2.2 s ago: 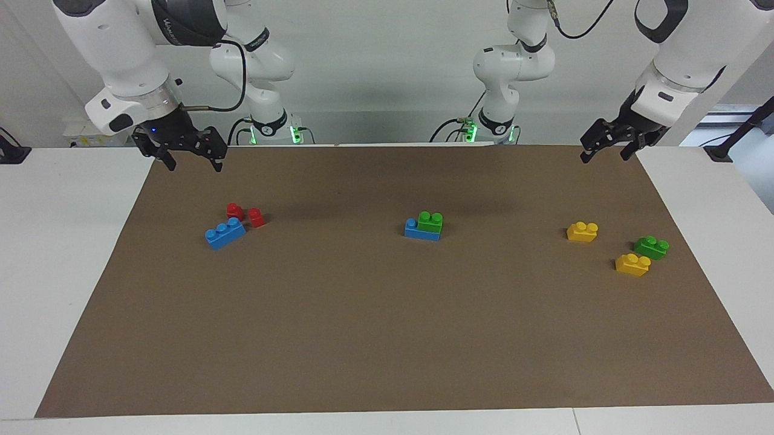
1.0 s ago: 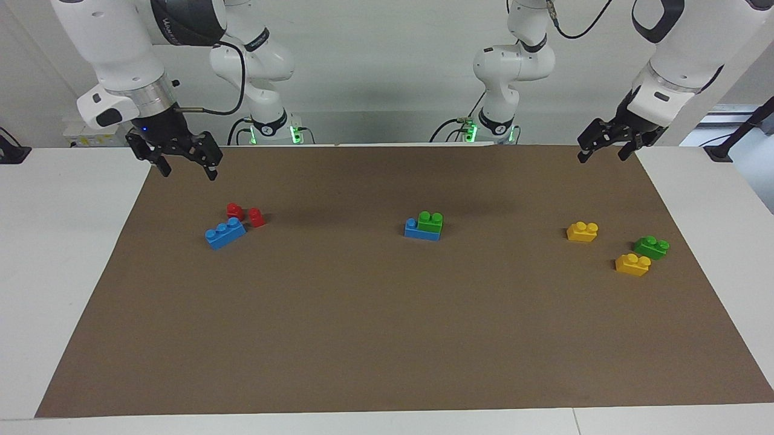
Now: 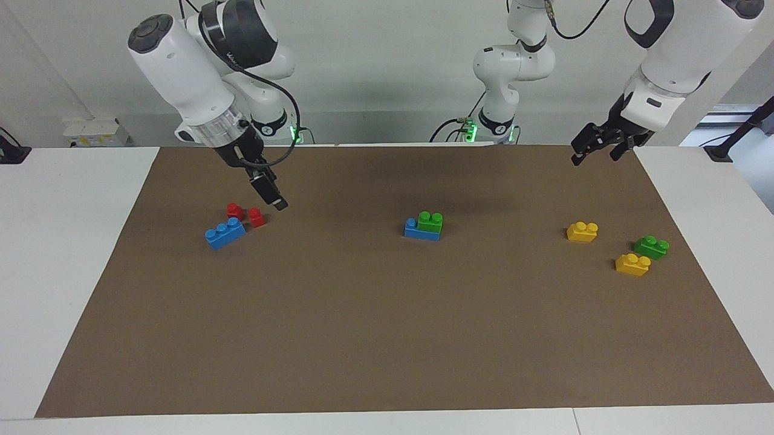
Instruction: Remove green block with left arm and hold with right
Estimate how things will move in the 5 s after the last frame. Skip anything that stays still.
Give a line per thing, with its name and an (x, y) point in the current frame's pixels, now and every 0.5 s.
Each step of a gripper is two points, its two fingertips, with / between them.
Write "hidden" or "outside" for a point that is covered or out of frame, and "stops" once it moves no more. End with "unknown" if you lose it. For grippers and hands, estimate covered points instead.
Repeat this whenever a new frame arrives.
robot's left gripper: (578, 162)/(614, 157) (534, 176)/(557, 157) (503, 187)/(508, 161) (470, 198)/(469, 171) (453, 212)/(452, 185) (446, 216)/(444, 190) (442, 223)/(438, 197) (441, 229)/(437, 203) (442, 230)/(437, 205) (437, 232)/(432, 207) (433, 232)/(428, 207)
robot's right gripper: (273, 182)/(283, 206) (326, 187)/(331, 217) (362, 198)/(363, 229) (388, 210)/(389, 238) (402, 219)/(402, 246) (408, 216)/(409, 243) (414, 213)/(415, 239) (412, 217)/(413, 243) (411, 229)/(411, 240) stops

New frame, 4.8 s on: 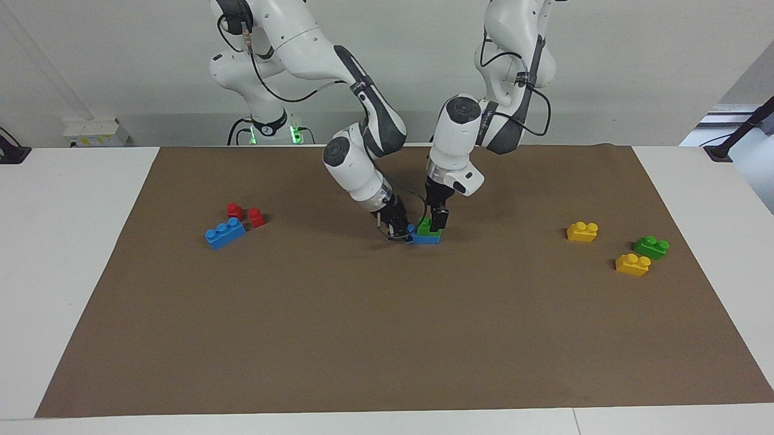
green block: (429, 226) (429, 226) (429, 227) (431, 225) (445, 216) (473, 206) (514, 212) (546, 235) (578, 258) (591, 276) (593, 285)
long blue block: (422, 236) (422, 236) (422, 236) (422, 236) (422, 236) (416, 241) (383, 251) (330, 256) (276, 260) (253, 262) (254, 262)
robot's left gripper: (434, 232)/(429, 207) (433, 232)/(428, 208) (434, 238)/(429, 215) (432, 235)/(429, 226) (437, 231)/(435, 221) (471, 210)/(469, 201) (531, 216)/(531, 206) (582, 235)/(582, 226) (597, 269)/(598, 259) (594, 289)/(595, 279) (598, 294)/(598, 284)
robot's right gripper: (410, 231)/(410, 240) (410, 231)/(410, 240) (410, 231)/(410, 240) (410, 231)/(410, 240) (410, 232)/(410, 241) (408, 234)/(408, 243) (368, 254)/(368, 265) (254, 254)/(254, 265) (238, 258)/(238, 268) (243, 258)/(243, 275) (225, 240)/(233, 266)

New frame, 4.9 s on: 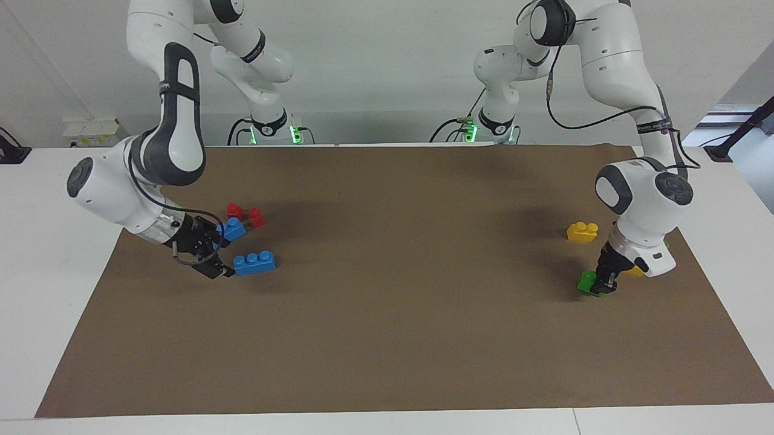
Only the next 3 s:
robot's left gripper: (596, 292)/(597, 282) (598, 302)/(600, 277) (600, 300)/(608, 275) (611, 267)/(629, 247) (600, 221)/(631, 210) (582, 170)/(620, 166) (578, 158)/(617, 155)
robot's right gripper: (229, 247)/(234, 274) (200, 211)/(229, 225) (178, 193)/(219, 197) (165, 195)/(207, 200) stops

